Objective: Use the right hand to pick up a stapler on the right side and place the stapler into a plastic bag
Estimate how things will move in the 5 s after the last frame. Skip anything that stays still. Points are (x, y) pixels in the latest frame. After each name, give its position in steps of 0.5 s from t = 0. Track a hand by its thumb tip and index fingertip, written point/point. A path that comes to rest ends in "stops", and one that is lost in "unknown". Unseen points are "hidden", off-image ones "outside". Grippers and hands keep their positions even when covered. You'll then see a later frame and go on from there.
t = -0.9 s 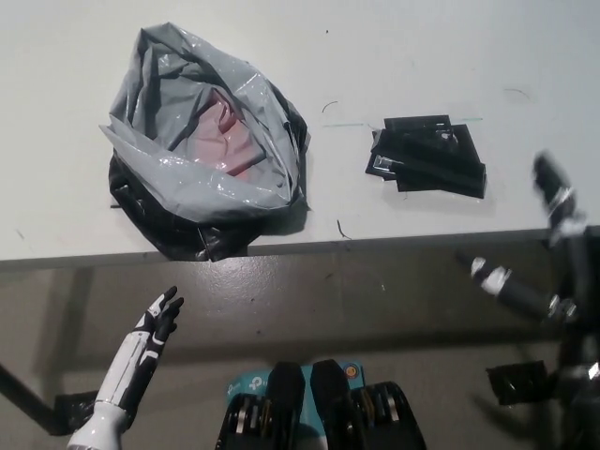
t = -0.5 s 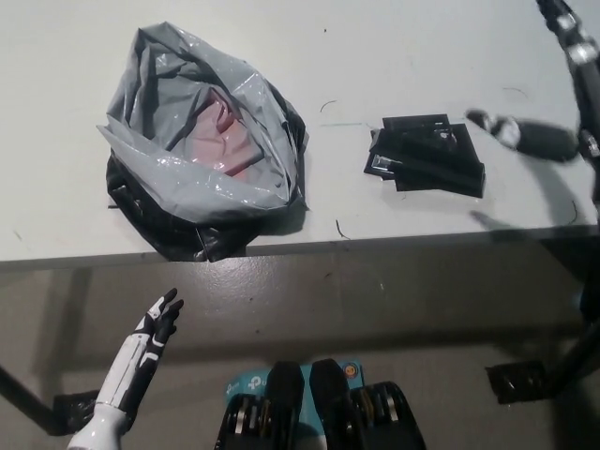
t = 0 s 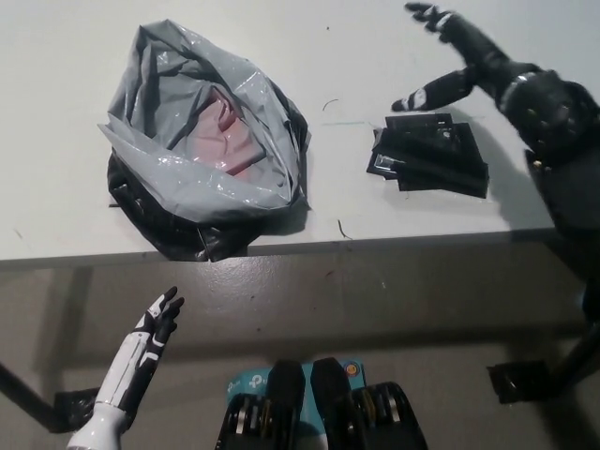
black stapler: (427, 164) (427, 164) (427, 164) (429, 155) (423, 134) (371, 81) (260, 45) (207, 107) (218, 161) (221, 169) (221, 169)
right hand: (392, 107)/(405, 7) (393, 182)/(389, 103) (400, 198)/(396, 127) (415, 163)/(415, 120) (408, 137)/(415, 100) (353, 82)/(367, 52) (244, 47)/(258, 14) (193, 114)/(192, 56) (199, 167)/(180, 88) (169, 101)/(150, 0) (199, 20)/(239, 0)

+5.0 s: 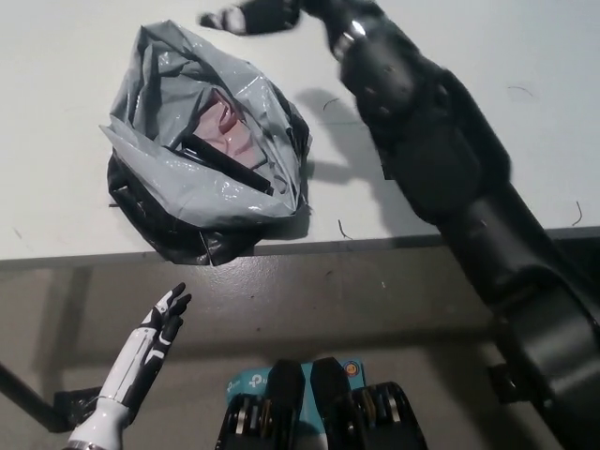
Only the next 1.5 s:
left hand: (157, 311)/(184, 283) (159, 309)/(186, 282) (161, 301)/(189, 275) (164, 292)/(192, 266)
right hand: (199, 20)/(239, 0) (312, 152)/(349, 66) (381, 263)/(418, 147) (382, 310)/(425, 208)

